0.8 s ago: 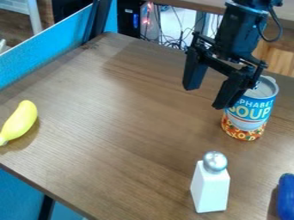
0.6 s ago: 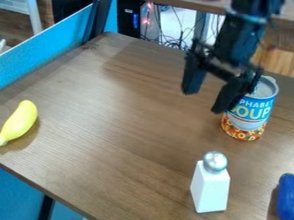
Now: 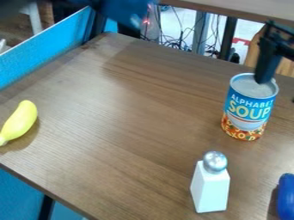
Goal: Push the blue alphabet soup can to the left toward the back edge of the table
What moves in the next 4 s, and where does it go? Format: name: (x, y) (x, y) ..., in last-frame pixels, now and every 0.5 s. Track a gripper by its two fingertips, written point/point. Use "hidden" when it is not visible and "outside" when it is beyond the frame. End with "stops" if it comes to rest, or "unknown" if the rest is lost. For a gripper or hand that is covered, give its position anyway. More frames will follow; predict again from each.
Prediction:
blue alphabet soup can: (249, 107) (249, 107) (249, 107) (232, 102) (216, 97) (184, 76) (175, 69) stops
black robot gripper: (263, 81)/(292, 101) (289, 101)/(292, 125) (290, 115)/(292, 140) (261, 114)/(281, 136) (233, 113)/(265, 135) (187, 89)/(217, 104) (160, 90)/(189, 102) (145, 92)/(175, 106) (135, 93)/(166, 109)

